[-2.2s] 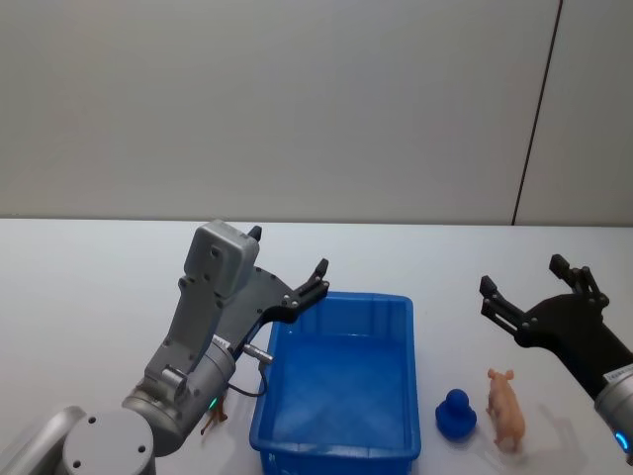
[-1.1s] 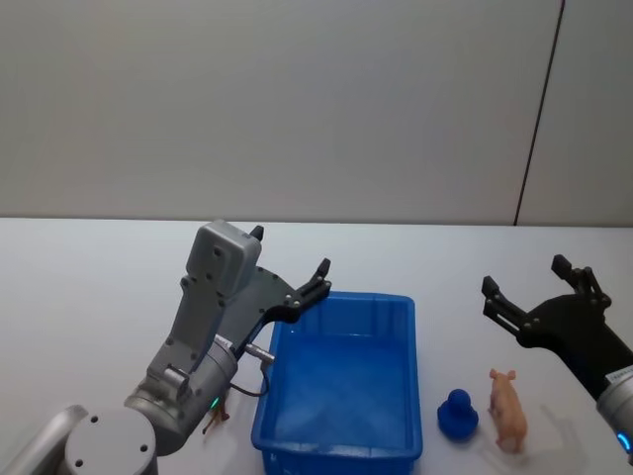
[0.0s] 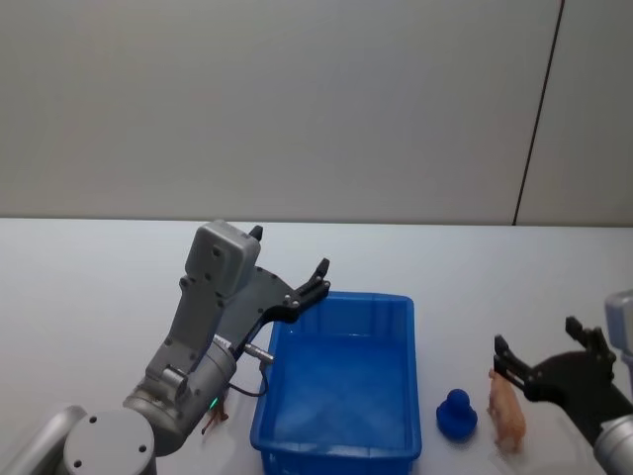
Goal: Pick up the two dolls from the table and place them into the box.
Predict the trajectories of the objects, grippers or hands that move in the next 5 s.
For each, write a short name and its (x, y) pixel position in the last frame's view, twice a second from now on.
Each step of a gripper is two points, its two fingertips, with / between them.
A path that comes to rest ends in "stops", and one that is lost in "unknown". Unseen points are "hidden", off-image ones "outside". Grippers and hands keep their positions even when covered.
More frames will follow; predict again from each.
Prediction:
pink toy pig: (506, 410) (506, 410) (506, 410) (507, 408) (508, 404) (503, 376) (472, 332) (425, 340) (377, 381) (329, 423) (329, 423)
robot's right gripper: (495, 345)/(561, 325) (499, 387)/(563, 369) (487, 412)/(549, 395) (488, 419)/(538, 406) (498, 417)/(523, 411) (494, 394)/(518, 387) (464, 347)/(489, 338) (395, 327)/(419, 315) (327, 347)/(359, 325) (319, 355)/(372, 320) (382, 341)/(440, 312)

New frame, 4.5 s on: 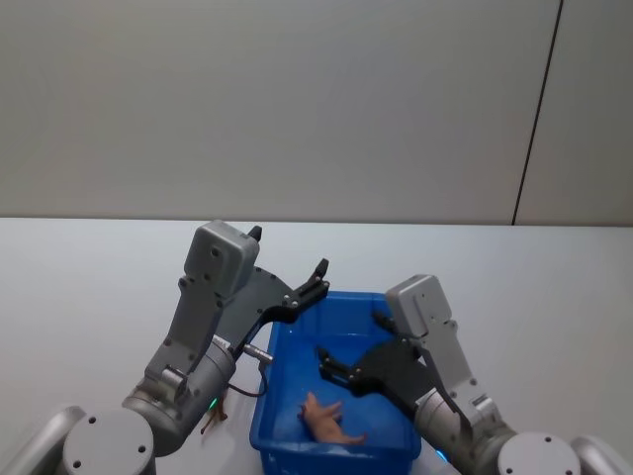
blue rubber duck: hidden hidden (456, 416) (457, 415) (458, 414) (460, 414) (456, 399) (443, 354) (401, 332) (338, 356) (311, 362)
robot's right gripper: (319, 355)/(372, 320) (382, 341)/(440, 312) (436, 348)/(495, 323) (435, 380)/(490, 354) (432, 395)/(477, 374) (438, 395)/(459, 385) (438, 384)/(451, 378) (434, 329)/(445, 323) (385, 313)/(396, 307) (334, 327)/(359, 311) (338, 325)/(387, 296)

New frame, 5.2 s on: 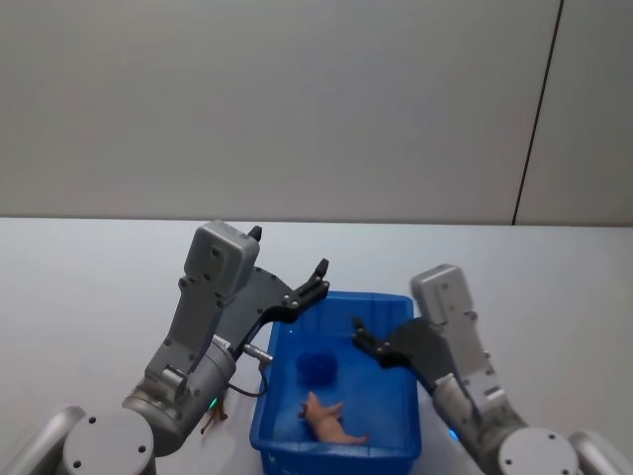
brown toy lion: (215, 377) (215, 377) (215, 377) (215, 377) (215, 377) (215, 377) (215, 377) (215, 377) (207, 374) (202, 363) (214, 318)
robot's left gripper: (256, 229)/(319, 260) (256, 229)/(319, 260) (252, 233)/(315, 262) (216, 259)/(281, 278) (175, 309)/(239, 316) (162, 344)/(223, 345) (167, 356)/(226, 356) (178, 366)/(232, 365) (192, 373)/(221, 372) (191, 364)/(212, 364) (200, 319)/(222, 321)
robot's right gripper: (359, 322)/(415, 294) (432, 320)/(494, 299) (465, 321)/(530, 304) (475, 321)/(541, 305) stops

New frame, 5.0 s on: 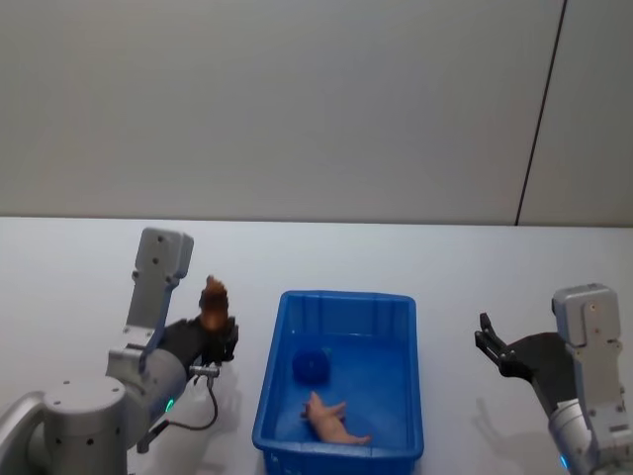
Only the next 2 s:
pink toy pig: (329, 423) (329, 423) (329, 423) (325, 426) (318, 431)
brown toy lion: (214, 318) (246, 290) (286, 284) (345, 337) (388, 392)
robot's left gripper: (200, 319)/(222, 321) (231, 282)/(252, 288) (277, 269)/(297, 278) (325, 276)/(357, 297) (359, 287)/(400, 325)

